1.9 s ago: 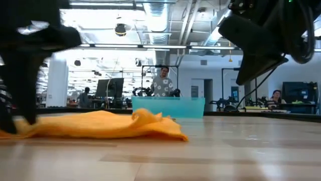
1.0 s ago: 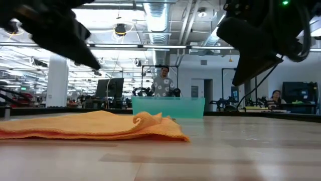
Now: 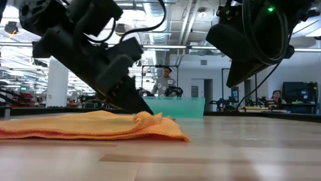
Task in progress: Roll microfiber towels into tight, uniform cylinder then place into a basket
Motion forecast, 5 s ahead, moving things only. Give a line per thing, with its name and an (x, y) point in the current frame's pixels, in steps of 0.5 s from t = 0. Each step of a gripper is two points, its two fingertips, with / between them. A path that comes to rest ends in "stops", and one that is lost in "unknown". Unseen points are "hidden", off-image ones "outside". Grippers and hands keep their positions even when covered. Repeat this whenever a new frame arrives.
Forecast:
orange microfiber towel: (93, 126) (115, 127) (145, 129) (145, 129) (145, 129) (145, 129) (145, 129) (146, 130) (152, 130) (161, 130) (168, 121)
robot's left gripper: (152, 115)/(152, 115) (175, 127)/(175, 128) (200, 118)/(200, 118) (159, 40)/(159, 40) (84, 5)/(82, 4) (47, 40)/(8, 26) (64, 109)/(29, 121) (66, 135)/(33, 155) (72, 136)/(45, 155) (62, 144)/(61, 145) (49, 92)/(49, 92)
robot's right gripper: (225, 86)/(226, 86) (224, 87)/(225, 86) (233, 85)/(234, 85) (255, 71)/(256, 71) (235, 30)/(232, 33) (242, 24)/(217, 41) (211, 58)/(186, 62) (226, 166)/(199, 140) (222, 158)/(206, 140) (214, 152)/(213, 151) (237, 125)/(234, 124)

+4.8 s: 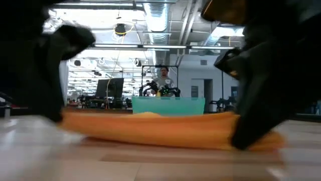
orange microfiber towel: (167, 130) (170, 107) (173, 84) (176, 118) (178, 120) (181, 122) (184, 125) (181, 126) (179, 128) (182, 129) (182, 129)
robot's left gripper: (60, 121)/(59, 122) (21, 31)/(21, 31) (74, 11)/(74, 11) (114, 71)/(114, 71) (115, 78)/(115, 78) (105, 79)/(103, 83) (120, 61)/(120, 62) (113, 106)/(113, 107) (97, 123)/(97, 124) (120, 93)/(120, 92) (114, 107)/(113, 107)
robot's right gripper: (232, 149)/(231, 148) (241, 30)/(238, 32) (226, 26)/(225, 27) (217, 97)/(217, 97) (217, 109)/(217, 108) (216, 111)/(216, 111) (215, 114)/(216, 114) (217, 115)/(218, 115) (220, 118)/(220, 117) (219, 119)/(223, 116) (233, 95)/(235, 91)

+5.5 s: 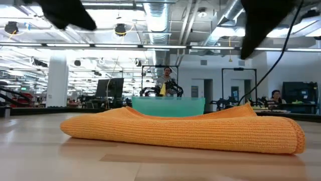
orange microfiber towel: (182, 129) (182, 129) (182, 129) (182, 129) (180, 127) (183, 122) (189, 122) (189, 122) (189, 121) (183, 119) (146, 121)
robot's left gripper: (96, 31)/(94, 28) (89, 17)/(86, 13) (83, 18)/(80, 14) (84, 18)/(81, 14) (84, 18)/(81, 14) (84, 18)/(81, 14) (95, 25)/(93, 21) (137, 56)/(138, 55) (156, 112)/(158, 113) (141, 130)/(140, 134) (106, 102)/(102, 106)
robot's right gripper: (239, 62)/(240, 61) (137, 33)/(139, 37) (126, 77)/(127, 78) (142, 110)/(142, 110) (156, 124)/(156, 124) (184, 122)/(185, 122) (182, 98)/(184, 98) (193, 52)/(194, 52) (201, 56)/(202, 57) stops

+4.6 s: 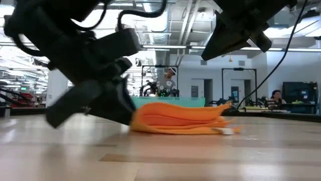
orange microfiber towel: (182, 119) (137, 122) (136, 122) (135, 123) (133, 123) (132, 123) (132, 123) (133, 123) (134, 123) (134, 123) (142, 121)
robot's left gripper: (133, 129)/(132, 132) (108, 96)/(104, 98) (106, 122)/(103, 126) (104, 101)/(100, 104) (59, 46)/(50, 47) (33, 76)/(16, 76) (81, 87)/(64, 92) (88, 106)/(72, 113) (94, 114)/(78, 124) (92, 123)/(72, 133) (105, 125)/(89, 132)
robot's right gripper: (200, 58)/(201, 58) (200, 58)/(201, 58) (200, 59)/(201, 60) (199, 59)/(200, 60) (190, 29)/(190, 31) (184, 25)/(176, 36) (164, 105)/(157, 96) (174, 135)/(167, 125) (177, 138)/(171, 129) (176, 137)/(171, 131) (172, 136)/(169, 131)

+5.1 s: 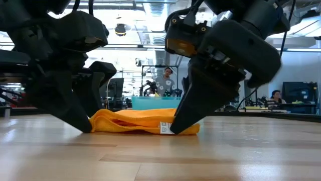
orange microfiber towel: (143, 121) (139, 118) (134, 115) (128, 115) (122, 115) (124, 116) (126, 114) (128, 116) (130, 118) (132, 120) (133, 119)
robot's left gripper: (106, 124)/(94, 130) (91, 127)/(90, 127) (62, 112)/(61, 111) (69, 117)/(68, 117) (71, 120)/(70, 120) (68, 123)/(62, 121) (75, 61)/(62, 55) (112, 109)/(107, 112) (103, 110)/(102, 114) (93, 127)/(92, 132) (88, 134)/(86, 139)
robot's right gripper: (171, 134)/(169, 132) (181, 137)/(181, 137) (179, 105)/(179, 106) (171, 118)/(171, 118) (159, 114)/(160, 114) (160, 115)/(160, 115) (160, 115)/(161, 116) (163, 117)/(163, 117) (162, 117)/(163, 117) (162, 118)/(164, 119) (157, 115)/(165, 119)

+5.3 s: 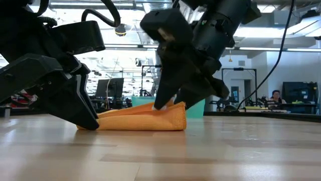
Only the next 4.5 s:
orange microfiber towel: (133, 118) (133, 118) (133, 118) (132, 119) (132, 120) (132, 120) (132, 120) (132, 120) (121, 119) (111, 120)
robot's left gripper: (87, 135)/(85, 140) (87, 135)/(84, 140) (87, 135)/(84, 140) (86, 135)/(84, 140) (86, 135)/(83, 141) (85, 135)/(82, 141) (85, 136)/(82, 141) (85, 136)/(82, 141) (75, 121)/(70, 125) (59, 65)/(49, 66)
robot's right gripper: (153, 108)/(167, 117) (172, 70)/(176, 79) (173, 116)/(161, 104) (163, 123)/(160, 112) (167, 120)/(164, 114) (177, 101)/(170, 97) (164, 110)/(160, 103) (169, 142)/(164, 132) (162, 140)/(162, 140) (147, 139)/(147, 139)

